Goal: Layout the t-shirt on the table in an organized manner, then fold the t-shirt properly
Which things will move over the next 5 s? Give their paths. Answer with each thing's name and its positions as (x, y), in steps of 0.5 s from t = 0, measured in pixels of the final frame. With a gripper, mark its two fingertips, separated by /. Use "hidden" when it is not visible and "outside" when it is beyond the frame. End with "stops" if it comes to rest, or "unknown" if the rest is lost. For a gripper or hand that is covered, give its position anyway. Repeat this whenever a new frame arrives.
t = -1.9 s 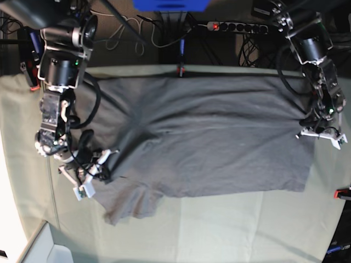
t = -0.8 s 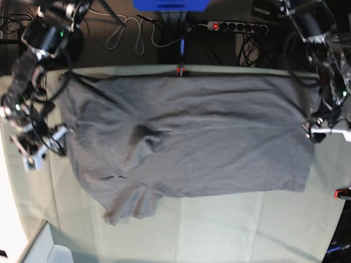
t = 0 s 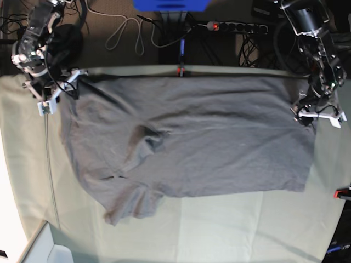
robot's left gripper: (316, 103)/(301, 117) (316, 103)/(301, 117) (316, 104)/(301, 119) (324, 156)/(309, 173) (308, 168)/(289, 179) (315, 163)/(295, 172) (315, 158)/(295, 167) (309, 160)/(296, 165) (304, 160)/(303, 160) stops
robot's right gripper: (77, 96)/(61, 99) (70, 98)/(69, 98) (69, 100)/(56, 102) (68, 157)/(51, 158) (91, 181)/(77, 181) (83, 183)/(70, 179) (85, 174)/(71, 173) (84, 173)/(69, 172) (80, 173)/(73, 172) (80, 171)/(79, 171) (76, 177)/(75, 178)

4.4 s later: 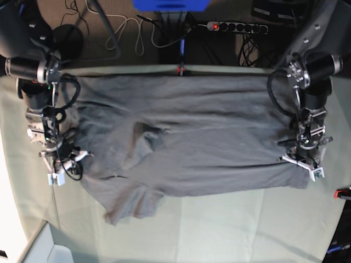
grey t-shirt: (186, 138) (186, 136) (186, 135) (185, 133) (184, 128) (184, 124) stops
robot's left gripper: (304, 160)/(303, 160) (304, 160)/(303, 161) (304, 160)/(303, 160) (309, 158)/(309, 159) (311, 141)/(310, 142) (313, 132)/(305, 136) (324, 143)/(312, 149) (322, 156)/(311, 163) (317, 152)/(307, 159) (313, 154)/(312, 155) (313, 154)/(313, 155)
robot's right gripper: (80, 171)/(79, 171) (76, 178)/(75, 178) (79, 166)/(78, 166) (75, 149)/(74, 149) (71, 136)/(70, 136) (78, 126)/(77, 126) (79, 123)/(65, 127) (80, 136)/(65, 140) (80, 136)/(65, 141) (84, 175)/(70, 180) (108, 179)/(95, 181)

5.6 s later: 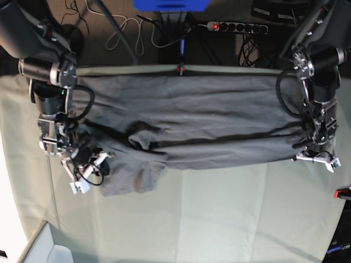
grey t-shirt: (184, 124) (187, 130) (189, 133) (189, 125) (188, 118) (188, 111) (187, 109) stops
robot's left gripper: (313, 154)/(313, 155) (319, 173)/(318, 174) (319, 185)/(319, 186) (322, 169)/(322, 170) (321, 146)/(320, 147) (321, 132)/(321, 132) (326, 114)/(326, 114) (328, 114)/(327, 114) (328, 109)/(327, 109) (328, 108)/(324, 110) (336, 101)/(320, 112)
robot's right gripper: (107, 171)/(103, 171) (96, 202)/(95, 202) (92, 197)/(91, 197) (92, 177)/(91, 177) (91, 137)/(90, 137) (85, 117)/(84, 117) (85, 107)/(84, 107) (87, 96)/(86, 97) (92, 89)/(91, 89) (92, 88)/(91, 89) (79, 92)/(64, 95)

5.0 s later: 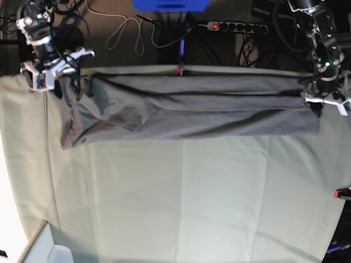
grey t-shirt: (186, 107) (186, 107) (186, 107) (186, 107) (186, 107) (174, 107) (162, 108) (153, 108) (149, 108) stops
robot's left gripper: (336, 101)/(320, 112) (340, 102)/(322, 116) (328, 102)/(309, 116) (314, 107)/(303, 113) (305, 114)/(304, 114) (278, 129)/(276, 129) (196, 115)/(194, 114) (177, 125)/(175, 125) (167, 118)/(165, 117) (172, 129)/(169, 129) (165, 124)/(151, 119)
robot's right gripper: (79, 92)/(64, 95) (115, 91)/(101, 94) (99, 98)/(86, 100) (100, 98)/(87, 100) (106, 99)/(93, 101) (107, 103)/(93, 105) stops

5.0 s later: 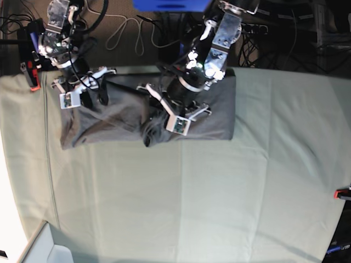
grey t-shirt: (148, 108) (148, 108) (148, 108) (148, 108) (148, 108) (148, 108) (148, 108) (151, 107) (168, 108) (185, 110) (193, 109)
robot's left gripper: (165, 124)/(151, 119) (205, 139)/(188, 136) (159, 107)/(144, 101) (138, 108)/(123, 100) (243, 132)/(226, 130) (295, 130)/(281, 134) (296, 129)/(282, 133) (322, 124)/(310, 130) (350, 112)/(339, 120) outside outside
robot's right gripper: (106, 103)/(93, 105) (106, 103)/(93, 105) (92, 128)/(72, 130) (84, 123)/(64, 125) (82, 116)/(64, 118) (81, 115)/(62, 116) (83, 118)/(77, 118) (82, 125)/(79, 126) (134, 122)/(131, 123) (193, 130)/(191, 132) (221, 125)/(219, 128)

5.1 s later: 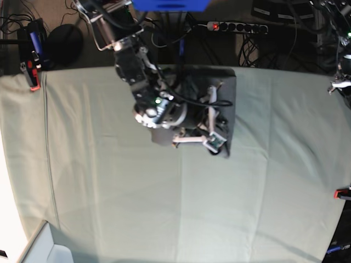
robot's left gripper: outside outside outside/(350, 110) outside/(350, 109) outside outside outside outside outside/(345, 113) (344, 110)/(333, 117) (313, 120)/(300, 125)
robot's right gripper: (224, 122)/(222, 124) (242, 120)/(231, 134) (195, 123)/(181, 135) (197, 110)/(185, 121) (230, 86)/(226, 92) (220, 103)/(208, 117) (209, 99)/(208, 100) (216, 123)/(215, 124) (214, 132)/(213, 133) (226, 118)/(225, 119) (190, 136)/(189, 137)

